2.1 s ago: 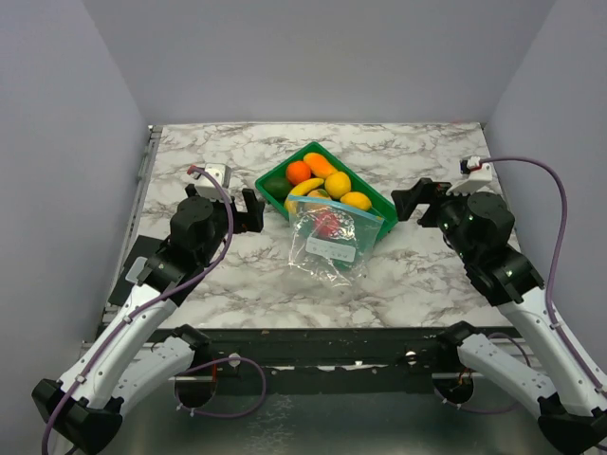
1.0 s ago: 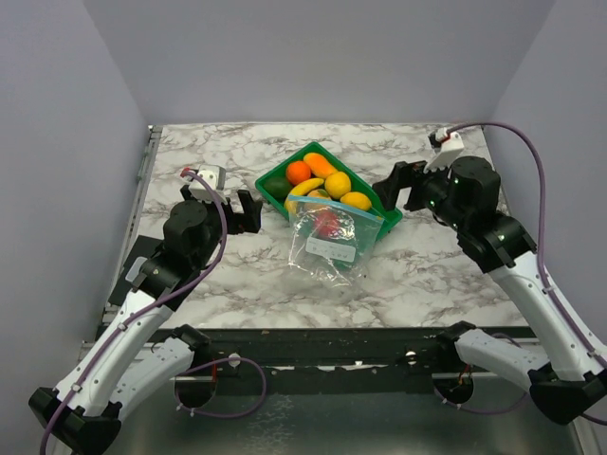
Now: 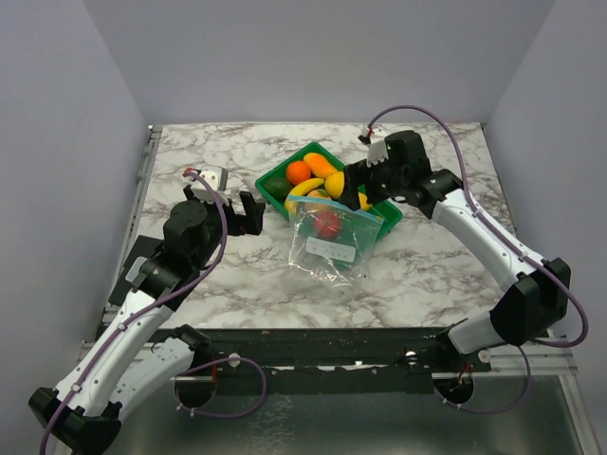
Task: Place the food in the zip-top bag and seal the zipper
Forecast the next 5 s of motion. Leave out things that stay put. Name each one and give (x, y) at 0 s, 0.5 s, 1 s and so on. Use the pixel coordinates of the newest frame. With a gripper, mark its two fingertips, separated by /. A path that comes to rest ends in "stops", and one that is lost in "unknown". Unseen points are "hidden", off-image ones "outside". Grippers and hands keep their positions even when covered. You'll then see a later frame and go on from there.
clear zip-top bag: (331, 243) (331, 243) (331, 243) (331, 243) (329, 247) (320, 253) (321, 246) (316, 249) (311, 251) (314, 240) (308, 228)
robot's left gripper: (229, 198)/(264, 203) (231, 198)/(265, 204) (231, 198)/(265, 204) (231, 198)/(265, 204) (231, 198)/(265, 204) (231, 198)/(265, 204) (233, 199)/(268, 205) (247, 204)/(278, 206) (266, 221)/(291, 217) (267, 227)/(291, 225) (267, 226)/(290, 225)
robot's right gripper: (340, 200)/(365, 189) (330, 201)/(349, 189) (327, 203)/(342, 193) (327, 209)/(337, 201) (329, 211)/(333, 208) (330, 219)/(330, 219) (332, 213)/(332, 213) (328, 222)/(328, 222) (321, 228)/(321, 228) (316, 226)/(316, 226) (306, 200)/(306, 200)

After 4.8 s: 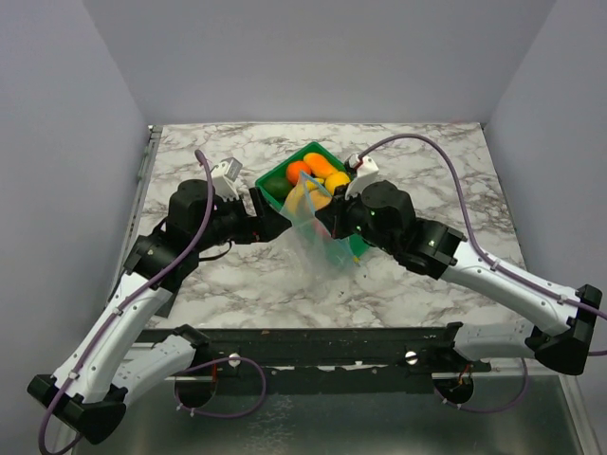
clear zip-top bag: (316, 232) (295, 221) (288, 224) (281, 226) (277, 226) (273, 225) (267, 227) (262, 228) stops
robot's left gripper: (267, 223)/(290, 223) (265, 227)/(288, 227) (256, 243)/(279, 239) (258, 246)/(281, 239) (261, 243)/(284, 234) (262, 242)/(285, 233) (270, 237)/(276, 235) (273, 236)/(273, 236) stops
robot's right gripper: (317, 212)/(317, 212) (290, 202)/(290, 202) (278, 208)/(278, 208) (271, 209)/(271, 209) (268, 207)/(268, 207) (267, 207)/(267, 207) (268, 212)/(268, 212) (269, 214)/(269, 214) (273, 212)/(286, 210) (277, 219)/(297, 216) (278, 221)/(292, 219)

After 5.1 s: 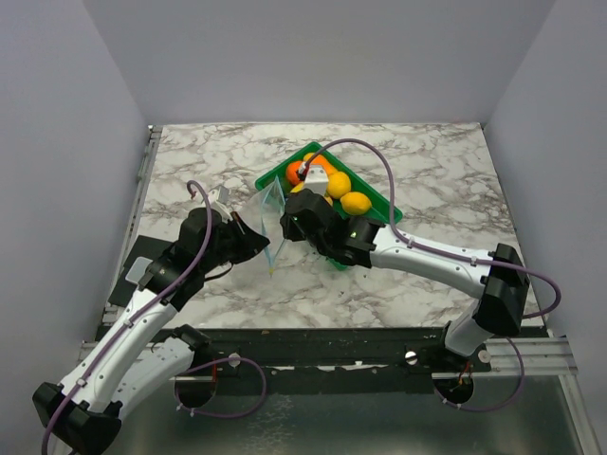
clear zip-top bag: (260, 231) (260, 237) (263, 241) (263, 239) (261, 237) (254, 237) (240, 239) (244, 244) (243, 245) (242, 242) (238, 235)
robot's left gripper: (269, 240)/(269, 240) (265, 237)/(268, 236) (260, 226)/(271, 223) (254, 224)/(269, 221) (248, 223)/(260, 221) (250, 223)/(250, 223) (237, 210)/(237, 210) (238, 213)/(238, 213) (237, 216)/(237, 216) (236, 219)/(236, 219) (232, 216)/(232, 216)
robot's right gripper: (283, 219)/(288, 218) (290, 224)/(290, 224) (289, 224)/(289, 224) (286, 219)/(286, 219) (280, 217)/(280, 217) (278, 216)/(278, 216) (281, 212)/(281, 212) (295, 215)/(295, 215) (299, 217)/(299, 217) (287, 221)/(290, 220) (282, 211)/(301, 206)

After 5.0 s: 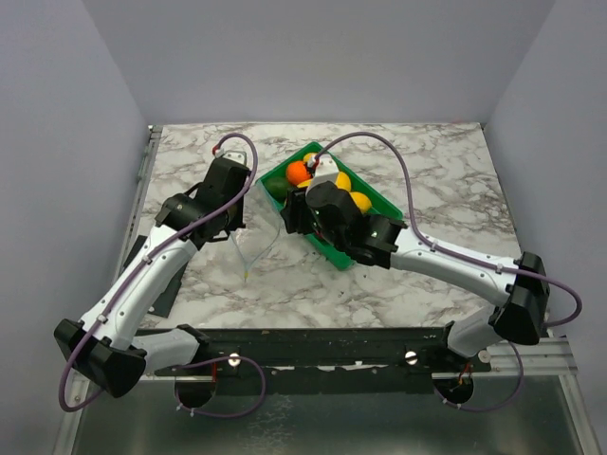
clear zip-top bag: (238, 235) (230, 225) (227, 221) (220, 220) (219, 220) (219, 220) (221, 221) (225, 224) (229, 226) stops
green plastic tray: (328, 203) (328, 203) (328, 203) (328, 203) (329, 204) (336, 209) (356, 213) (372, 215) stops
red apple: hidden hidden hidden (326, 225) (326, 226) (329, 230) (343, 233) (353, 232) stops
yellow banana: (302, 191) (302, 191) (302, 191) (302, 191) hidden (316, 192) (339, 194) (349, 195) stops
round orange: (298, 173) (298, 173) (298, 173) (298, 173) (300, 173) (315, 173) (341, 174) (358, 174) stops
elongated orange mango: (321, 166) (321, 166) (321, 166) (321, 166) (323, 167) (338, 171) (365, 176) (383, 178) stops
dark green avocado: (278, 187) (278, 187) (278, 187) (278, 187) (280, 186) (286, 185) hidden hidden (333, 178) stops
round yellow lemon: (338, 185) (338, 185) (338, 185) (338, 185) (339, 186) (351, 192) (374, 200) (390, 204) hidden (390, 204) (390, 204)
oval yellow lemon: (356, 203) (356, 203) (356, 203) hidden hidden hidden hidden (393, 231) (393, 231) hidden hidden
robot's left gripper: (232, 216)/(232, 216) (225, 205)/(225, 205) (220, 201)/(220, 201) (213, 206)/(213, 206) (213, 206)/(213, 206) (214, 206)/(214, 206) (216, 206)/(216, 206) (222, 209)/(222, 209) (228, 211)/(228, 211) stops
robot's right gripper: (282, 211)/(300, 207) (312, 221)/(331, 216) (303, 243)/(320, 234) (293, 227)/(309, 219) (294, 228)/(304, 222) (300, 225)/(303, 224) (323, 222)/(326, 222) (326, 219)/(337, 217) (329, 213)/(357, 211) (338, 225)/(367, 226) (343, 226)/(370, 229)

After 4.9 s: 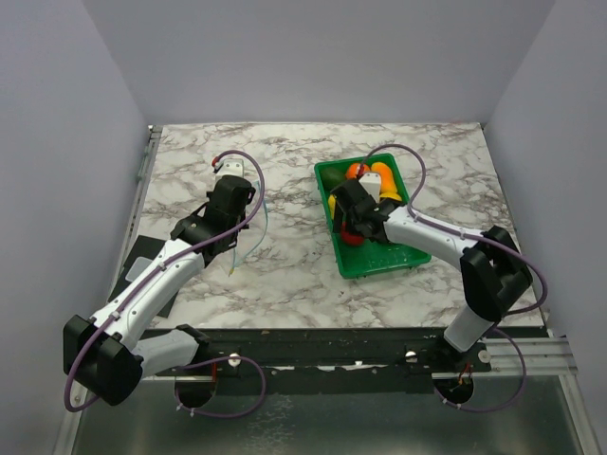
clear zip-top bag: (230, 227) (230, 227) (232, 228) (236, 230) (242, 231) (248, 231) (254, 233) (259, 234) (253, 234) stops
red apple: (353, 232) (352, 231) (355, 220) (324, 212) (289, 222) (274, 218) (278, 218) (269, 231) (240, 233) stops
robot's left gripper: (232, 212)/(232, 212) (233, 213)/(233, 213) (236, 214)/(236, 214) (241, 216)/(241, 216) (248, 216)/(248, 216) (256, 216)/(256, 216) stops
robot's right gripper: (342, 225)/(370, 228) (345, 225)/(366, 228) (349, 214)/(371, 217) (321, 207)/(341, 207) (287, 219)/(304, 216) (271, 216)/(288, 213) (273, 214)/(292, 213) (271, 215)/(297, 213) (279, 212)/(306, 209) (317, 207)/(347, 206) (340, 210)/(373, 215)

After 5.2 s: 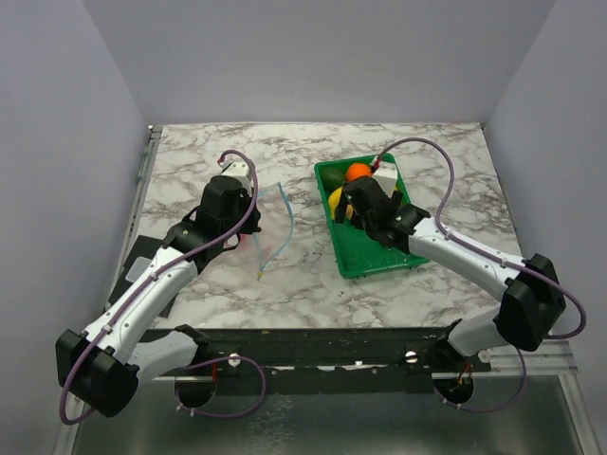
yellow-orange peach: (358, 209) (358, 209) (358, 209) (358, 210) (358, 210) (350, 205) (338, 202) (307, 208) (284, 216) (279, 223) (280, 226)
robot's right gripper: (344, 209)/(376, 216) (348, 202)/(376, 215) (349, 198)/(374, 214) (352, 201)/(375, 217) (354, 203)/(372, 216) (354, 194)/(374, 206) (333, 199)/(353, 204) (299, 209)/(318, 204) (274, 217)/(295, 209) (270, 226)/(292, 218) (266, 229)/(295, 219)

